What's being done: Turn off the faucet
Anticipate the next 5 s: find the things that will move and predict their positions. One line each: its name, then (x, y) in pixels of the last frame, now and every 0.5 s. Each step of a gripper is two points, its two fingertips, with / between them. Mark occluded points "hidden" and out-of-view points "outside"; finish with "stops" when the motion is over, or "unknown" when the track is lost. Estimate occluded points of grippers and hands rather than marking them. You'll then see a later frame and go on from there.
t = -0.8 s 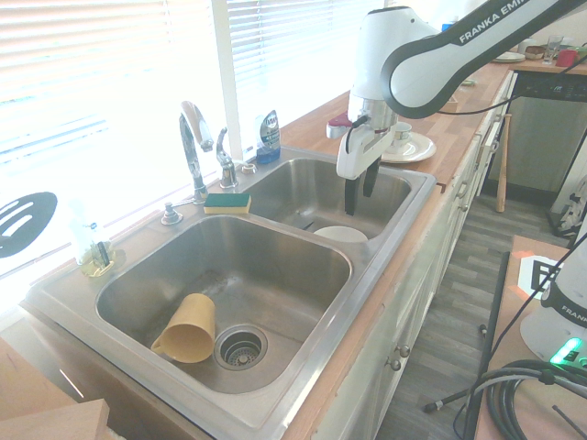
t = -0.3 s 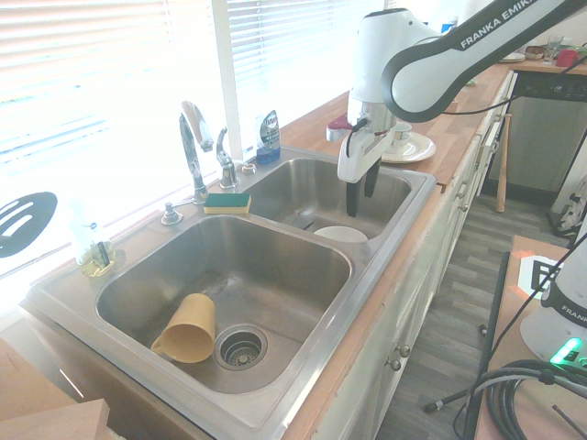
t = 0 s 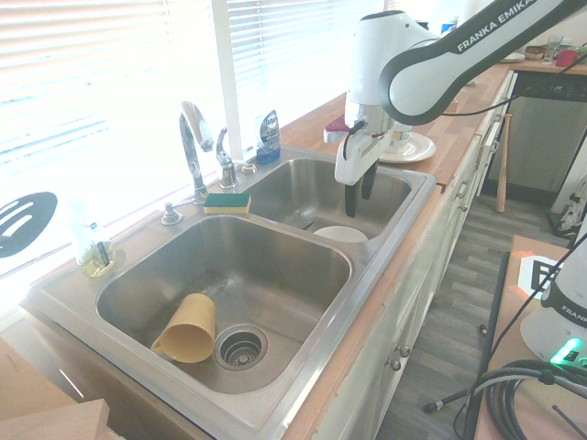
robot gripper: (351, 216)/(366, 199) (351, 212)/(360, 202) (341, 202)/(344, 200) (294, 176)/(296, 174) (247, 150)/(249, 148) (228, 133)/(230, 131) (219, 128)/(221, 127) (216, 132)/(217, 130) (223, 141)/(225, 139) (230, 149)/(232, 147) (241, 149)/(244, 148)

